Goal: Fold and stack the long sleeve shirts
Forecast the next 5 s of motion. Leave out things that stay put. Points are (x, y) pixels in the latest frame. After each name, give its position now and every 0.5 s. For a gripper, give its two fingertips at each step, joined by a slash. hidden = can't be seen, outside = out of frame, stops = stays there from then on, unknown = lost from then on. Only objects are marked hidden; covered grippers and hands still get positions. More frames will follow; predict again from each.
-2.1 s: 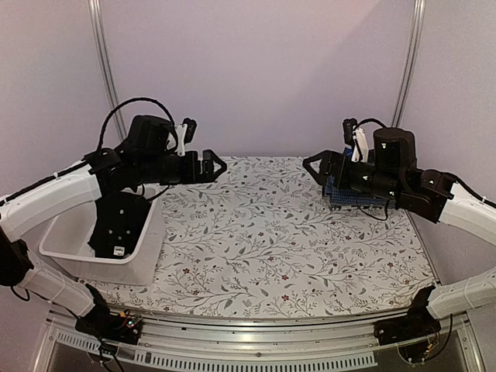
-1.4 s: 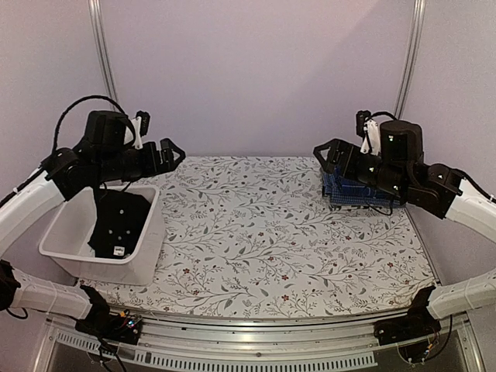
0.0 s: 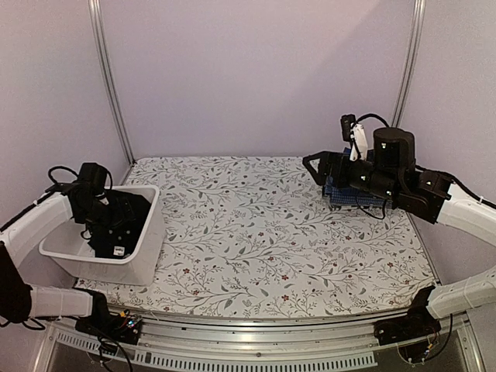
black long sleeve shirt: (119, 224) (118, 225) (117, 218) (117, 189) (151, 151) (229, 183) (258, 225) (258, 219) stops
robot's left gripper: (109, 233)/(134, 217) (121, 238)/(134, 229) (120, 222)/(121, 222) (111, 196)/(113, 195) (135, 146)/(136, 146) (229, 197)/(231, 197) (235, 213)/(252, 212) (208, 201)/(226, 198) (203, 201)/(221, 199) (202, 204)/(220, 202) (206, 213)/(220, 212)
robot's right gripper: (304, 160)/(331, 161) (302, 159)/(327, 159) (301, 159)/(326, 159) (297, 162)/(323, 161) (297, 161)/(322, 160) (296, 170)/(322, 167) (277, 204)/(302, 197) (255, 240)/(279, 228) (239, 246)/(265, 233) (253, 236)/(267, 230) (268, 212)/(269, 212)

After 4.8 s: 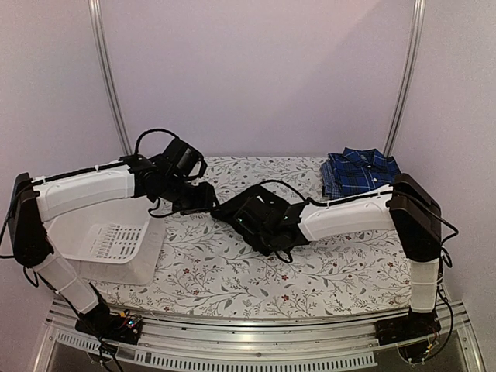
black long sleeve shirt: (258, 219) (262, 219) (267, 218) (271, 217) (268, 225) (266, 229) stops
robot's left gripper: (203, 208)/(218, 207) (212, 222)/(228, 219) (221, 228)/(239, 227) (240, 225)/(240, 225) (246, 265)/(247, 265) (235, 242)/(252, 242) (222, 226)/(241, 224) (224, 228)/(234, 227) (230, 227)/(230, 227) (231, 223)/(231, 223) (232, 220)/(232, 220)
robot's right gripper: (262, 229)/(264, 228) (282, 194)/(283, 194) (284, 193)/(285, 193) (288, 188)/(289, 188) (286, 169)/(287, 169) (269, 179)/(290, 176) (273, 209)/(295, 204) (288, 221)/(303, 219) (295, 231)/(310, 230) (301, 231)/(311, 230) (305, 229)/(305, 229)

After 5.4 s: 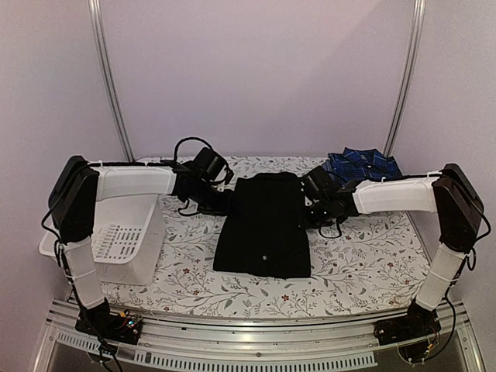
black long sleeve shirt: (264, 229) (266, 243) (263, 256) (260, 259) (259, 262) (257, 264) (257, 264) (257, 264) (253, 259) (248, 247) (245, 237)
robot's left gripper: (232, 213)/(232, 213) (239, 229)/(239, 229) (227, 307)/(227, 307) (207, 316)/(207, 316) (211, 305)/(215, 307) (229, 240)/(241, 242) (229, 212)/(243, 212) (225, 215)/(237, 216) (230, 215)/(230, 215) (202, 206)/(202, 206) (200, 189)/(209, 188)
robot's right gripper: (300, 222)/(300, 222) (294, 226)/(297, 226) (297, 235)/(318, 233) (285, 229)/(296, 229) (268, 193)/(268, 193) (275, 214)/(290, 211) (270, 207)/(285, 206) (268, 211)/(277, 211) (276, 213)/(276, 213) (313, 196)/(313, 196) (312, 189)/(324, 188)

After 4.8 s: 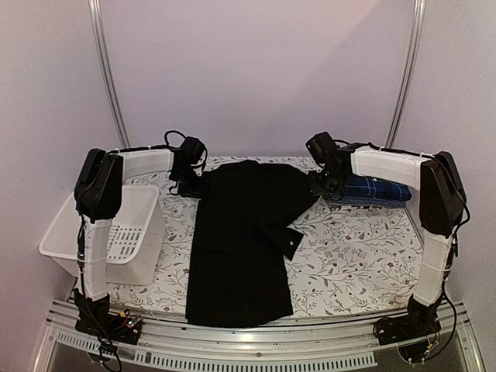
black long sleeve shirt: (246, 238) (242, 236) (242, 236) (243, 236) (247, 235) (248, 235) (243, 227) (244, 223) (258, 219) (260, 217) (255, 218)
robot's left gripper: (202, 197)/(202, 197) (199, 194)/(214, 194) (202, 217)/(218, 218) (215, 225)/(232, 226) (228, 228)/(245, 231) (229, 225)/(230, 225) (179, 151)/(179, 151) (146, 142)/(146, 142) (119, 136)/(119, 136) (119, 132)/(119, 132) (122, 113)/(122, 113)
robot's right gripper: (319, 189)/(322, 189) (284, 210)/(306, 205) (257, 234)/(275, 227) (297, 233)/(297, 233) (341, 230)/(342, 230) (353, 228)/(354, 228) (340, 181)/(341, 181) (350, 130)/(350, 130) (382, 119)/(382, 119) (375, 124)/(376, 124) (357, 128)/(358, 128)

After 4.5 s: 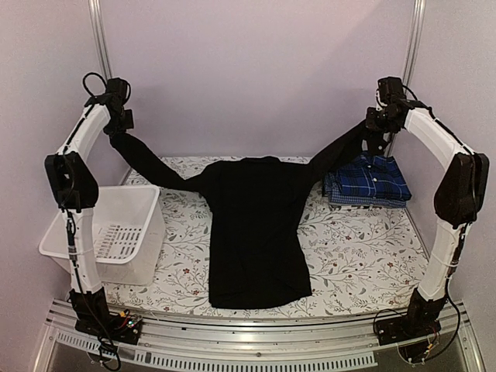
black long sleeve shirt: (260, 217) (255, 218) (250, 220) (249, 221) (249, 222) (249, 222) (250, 223) (254, 225) stops
robot's left gripper: (119, 129)/(119, 129) (122, 113)/(122, 113) (120, 109)/(120, 109) (145, 126)/(149, 126) (157, 144)/(178, 142) (203, 183)/(224, 180) (209, 234)/(230, 231) (200, 247)/(222, 245) (196, 249)/(218, 248) (185, 258)/(203, 259) (169, 289)/(184, 289)
robot's right gripper: (374, 124)/(375, 124) (358, 128)/(359, 128) (365, 124)/(367, 124) (354, 129)/(361, 129) (331, 160)/(353, 159) (268, 194)/(281, 192) (272, 244)/(282, 241) (308, 262)/(320, 260) (318, 260)/(331, 258) (288, 242)/(300, 240) (273, 240)/(284, 239)

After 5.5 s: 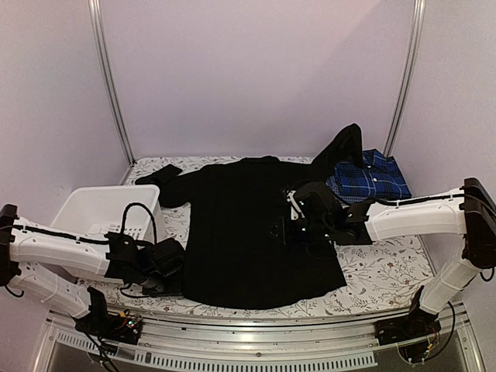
robot's left gripper: (170, 290)/(185, 289) (175, 290)/(178, 289) (193, 270)/(193, 270) (230, 271)/(230, 271) (233, 266)/(237, 267) (199, 196)/(209, 195) (190, 193)/(199, 193) (180, 180)/(192, 178) (177, 189)/(190, 186) (183, 187)/(183, 187) (193, 174)/(194, 174)

